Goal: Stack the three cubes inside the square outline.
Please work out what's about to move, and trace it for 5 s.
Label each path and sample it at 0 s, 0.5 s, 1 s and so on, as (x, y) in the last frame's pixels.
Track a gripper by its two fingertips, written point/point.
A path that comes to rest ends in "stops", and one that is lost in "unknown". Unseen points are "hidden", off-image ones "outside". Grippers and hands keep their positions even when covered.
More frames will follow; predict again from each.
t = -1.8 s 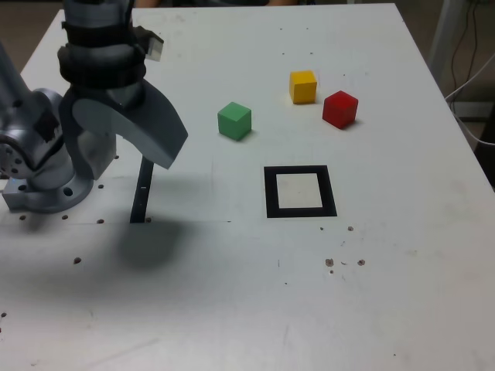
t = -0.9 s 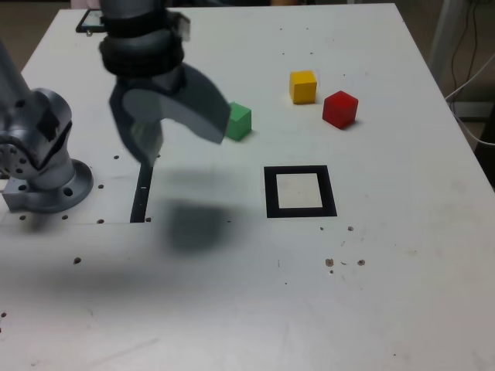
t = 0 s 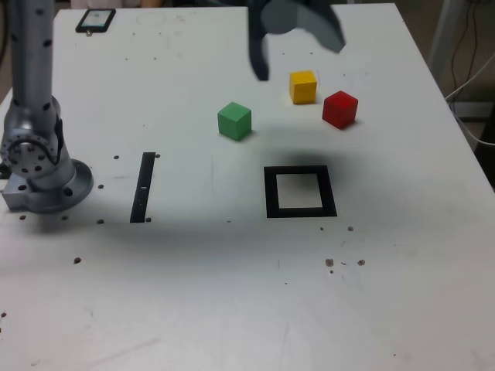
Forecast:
red cube: (340, 110) (340, 110) (340, 110) (340, 110) (340, 110) (339, 110) (345, 110) (346, 81) (311, 121) (297, 153) (286, 179)
gripper: (336, 71)/(266, 71) (347, 97)/(285, 88) (367, 103)/(309, 94) (366, 117)/(312, 105) (366, 131)/(315, 119) (361, 127)/(321, 117) (352, 124)/(331, 119) (355, 95)/(334, 93) (322, 131)/(299, 128) (267, 173)/(246, 168) (300, 193)/(275, 187)

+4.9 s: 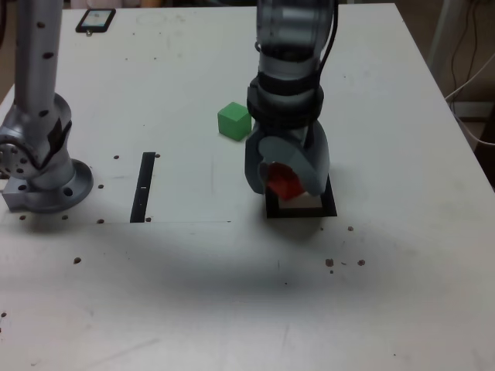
gripper: (296, 191)/(274, 186) (314, 192)/(279, 184) (328, 202)/(283, 192) (334, 192)/(268, 175) (340, 131)/(272, 113) (342, 61)/(283, 49) (331, 76)/(277, 65) (323, 87)/(274, 78) (323, 98)/(285, 93) (312, 95)/(292, 94) (303, 96)/(300, 95)

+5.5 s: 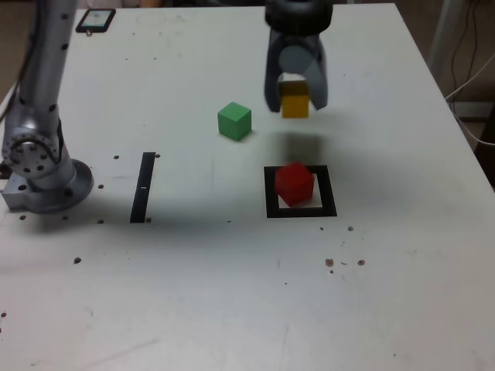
yellow cube: (295, 99) (288, 151) (291, 154) (293, 154) (294, 154) (293, 161) stops
gripper: (288, 105)/(286, 105) (278, 157)/(275, 157) (276, 159)/(273, 159) (281, 156)/(278, 156) (283, 160)/(277, 160) (306, 173)/(270, 173) (329, 166)/(273, 167) (331, 160)/(267, 161) (307, 114)/(239, 107) (267, 88)/(207, 74) (263, 116)/(208, 96)

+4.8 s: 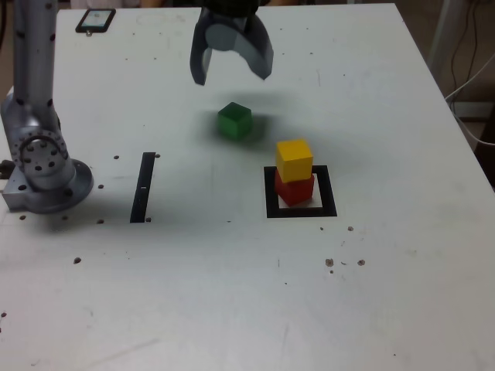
green cube: (234, 121) (234, 121) (236, 121) (237, 121) (241, 122) (246, 122) (247, 119) (263, 91) (270, 96) (278, 101) (290, 122)
gripper: (263, 91)/(206, 75) (253, 140)/(200, 116) (265, 145)/(214, 124) (267, 139)/(221, 120) (255, 143)/(225, 130) (250, 122)/(238, 118) (245, 118)/(241, 117) (259, 91)/(256, 90) (270, 80)/(265, 80) (270, 99)/(265, 99) (284, 117)/(279, 117)

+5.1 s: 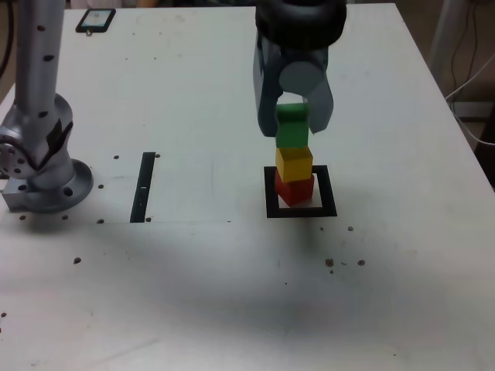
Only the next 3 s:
green cube: (292, 126) (297, 131) (297, 134) (297, 138) stops
gripper: (285, 123)/(280, 122) (297, 128)/(286, 127) (311, 136)/(286, 134) (353, 129)/(279, 126) (341, 101)/(262, 100) (254, 76)/(172, 75) (179, 148)/(106, 134)

